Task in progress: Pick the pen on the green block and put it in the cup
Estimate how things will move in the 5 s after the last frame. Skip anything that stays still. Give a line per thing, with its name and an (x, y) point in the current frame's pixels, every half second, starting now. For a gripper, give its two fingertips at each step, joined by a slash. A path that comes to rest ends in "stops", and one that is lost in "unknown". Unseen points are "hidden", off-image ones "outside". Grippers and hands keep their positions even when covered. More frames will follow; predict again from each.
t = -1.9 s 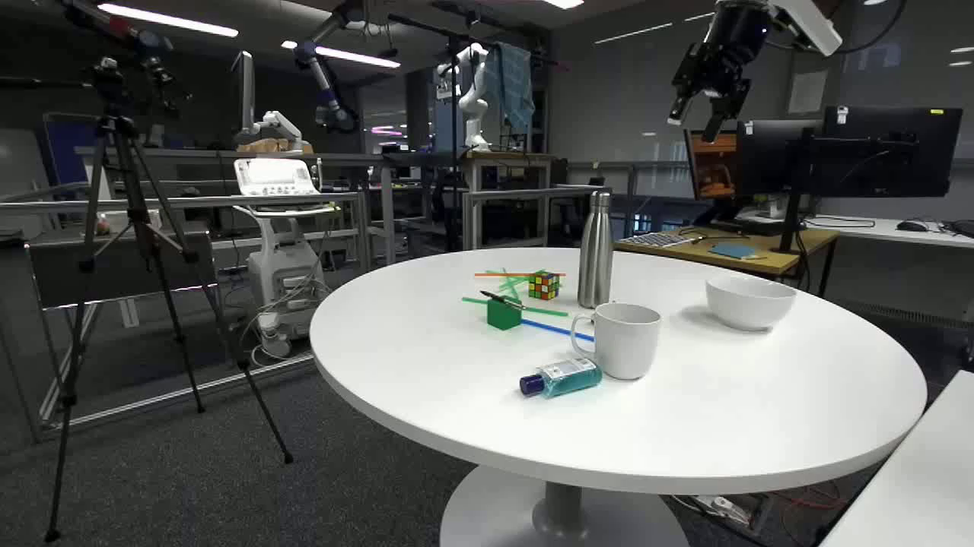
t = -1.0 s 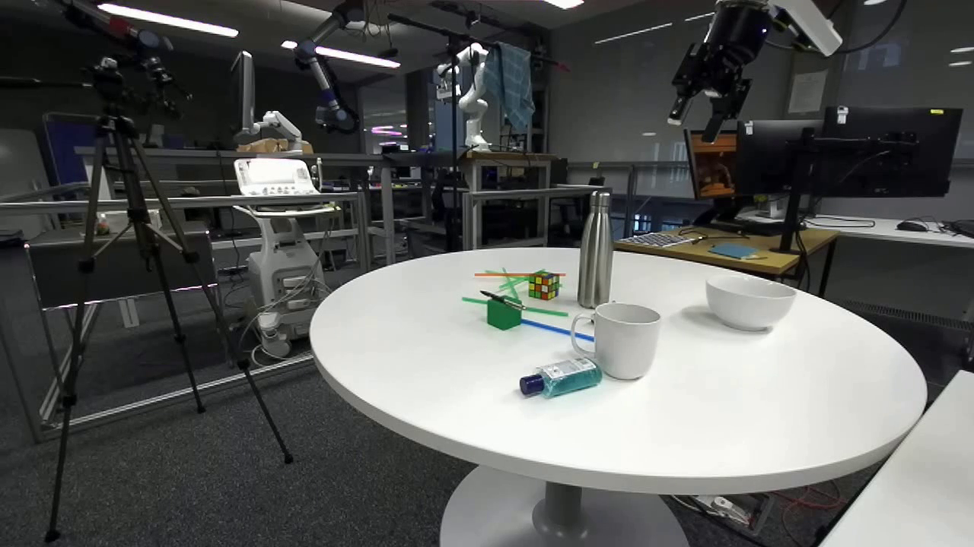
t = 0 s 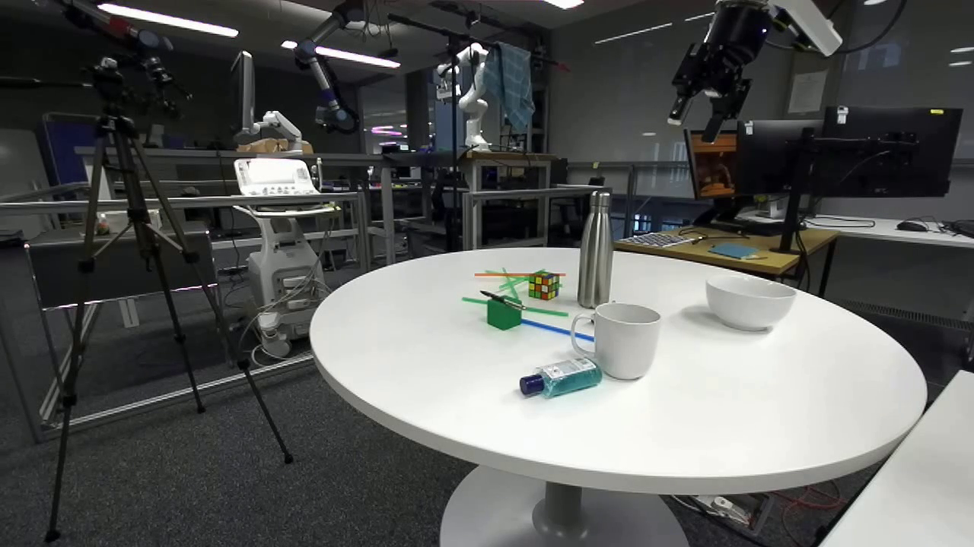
gripper: (705, 143)/(675, 127) (705, 143)/(675, 127) (687, 153)/(659, 136) (629, 164)/(604, 147) (589, 178)/(564, 163) (584, 202)/(560, 198) (561, 212)/(537, 210) (550, 231)/(525, 230) (554, 252)/(527, 251) (556, 264)/(529, 264) (556, 264)/(529, 264)

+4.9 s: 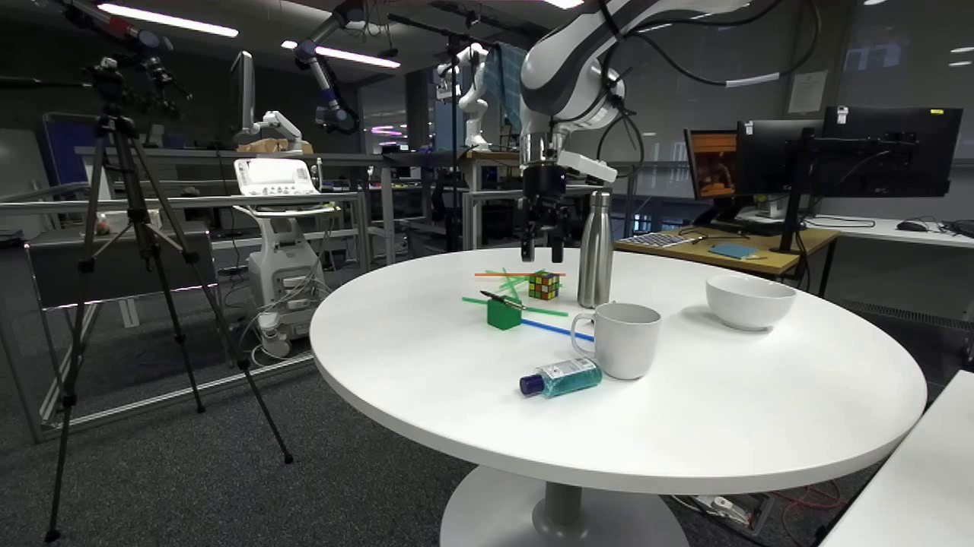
gripper: (556, 264)/(529, 264) (557, 267)/(530, 267) (553, 275)/(527, 276) (547, 278)/(520, 279) (544, 287)/(517, 291) (538, 291)/(511, 298) (534, 286)/(508, 293) (532, 286)/(505, 292) (534, 291)/(507, 297) (533, 296)/(507, 303) (534, 303)/(507, 311)

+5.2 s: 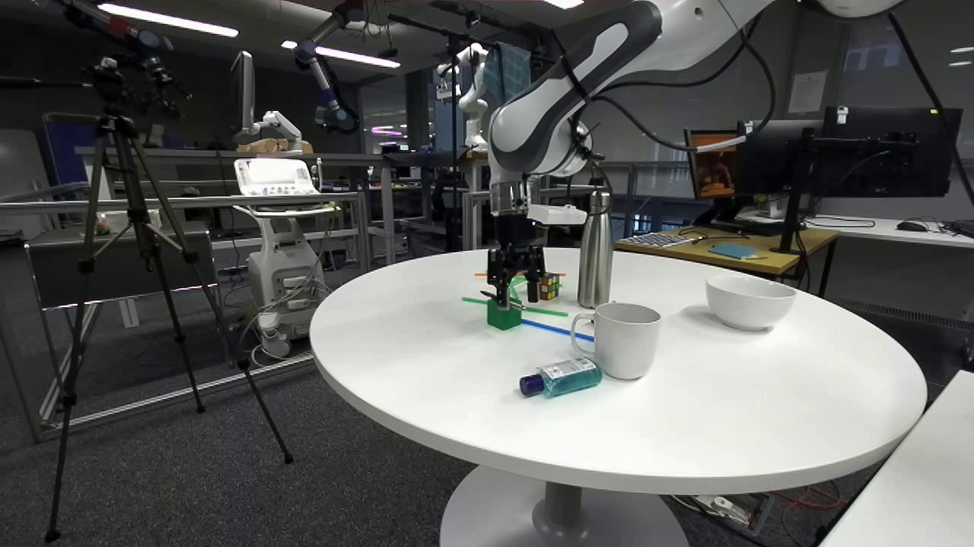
gripper: (532, 302)/(505, 310) (527, 300)/(500, 307) (531, 299)/(502, 306) (533, 301)/(502, 308) (536, 312)/(506, 320) (534, 315)/(504, 324) (531, 312)/(501, 321) (529, 315)/(503, 322) (522, 324)/(514, 327) stops

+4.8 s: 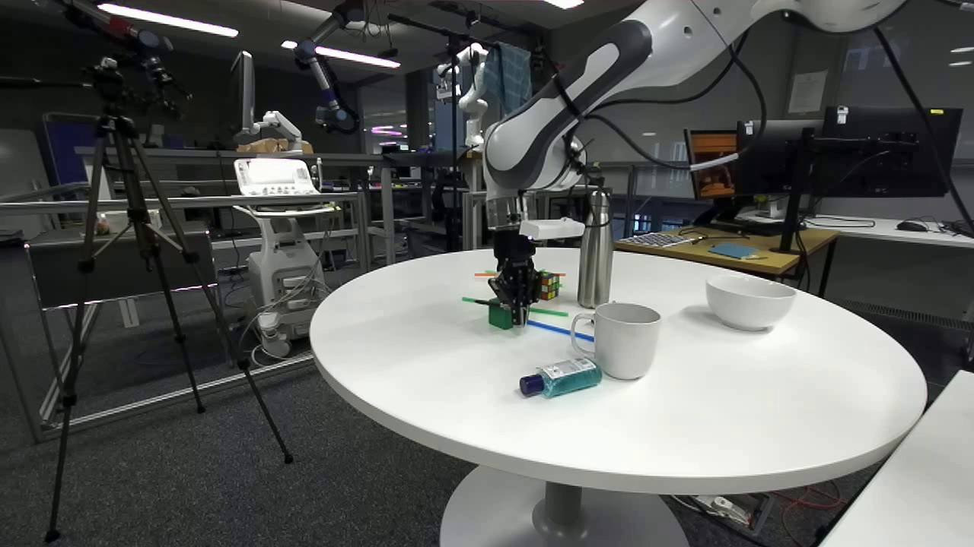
black pen: (501, 304) (493, 294) (488, 280) (491, 275) (502, 280) (518, 283) (539, 289) (550, 293) (551, 293) (551, 295) (561, 303)
gripper: (521, 327)/(519, 327) (513, 315)/(511, 316) (508, 301)/(506, 302) (514, 295)/(513, 296) (527, 301)/(526, 302) (544, 304)/(542, 305) (568, 309)/(567, 310) (583, 313)/(581, 314) (583, 313)/(581, 314) (583, 315)/(582, 316) (593, 323)/(591, 324)

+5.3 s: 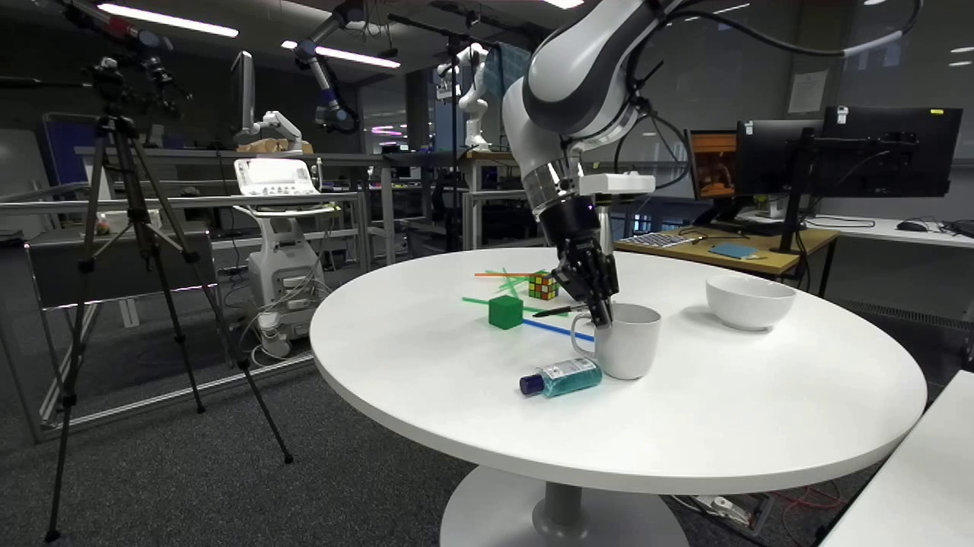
black pen: (568, 308) (585, 297) (602, 286) (629, 268) (646, 261) (654, 263) (664, 269) (671, 274) (674, 275) (675, 285) (668, 293)
gripper: (607, 328)/(605, 329) (625, 325)/(623, 326) (650, 301)/(648, 302) (687, 277)/(686, 278) (709, 267)/(707, 268) (715, 269)/(713, 270) (726, 275)/(725, 276) (734, 279)/(732, 280) (734, 280)/(732, 280) (735, 288)/(733, 289) (729, 297)/(728, 298)

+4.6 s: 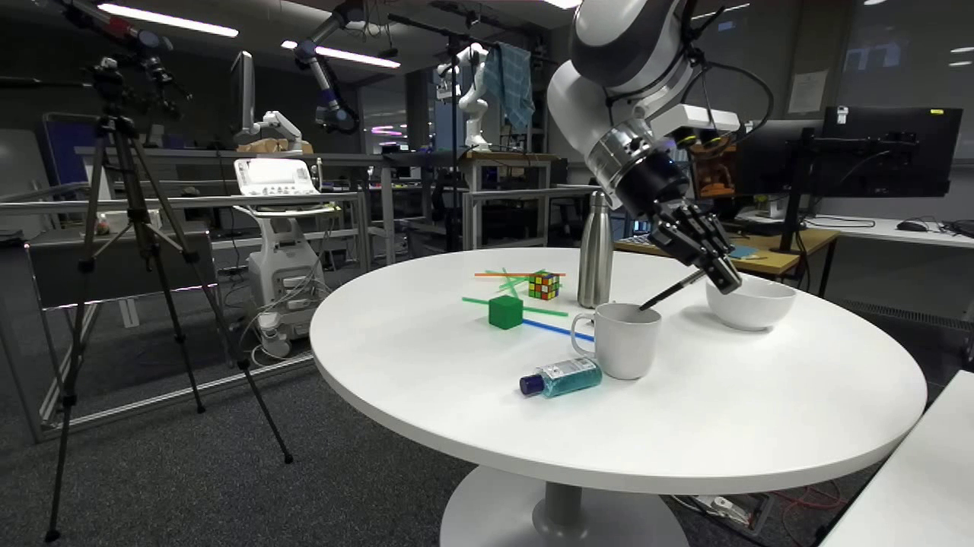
black pen: (676, 287) (666, 294) (664, 296) (664, 298) (664, 302) (654, 303) (645, 304) (640, 305) (642, 310) stops
gripper: (735, 291)/(733, 292) (727, 297)/(725, 298) (721, 297)/(720, 298) (723, 299)/(721, 300) (724, 303)/(722, 304) (708, 299)/(706, 300) (694, 301)/(692, 301) (691, 308)/(689, 309) stops

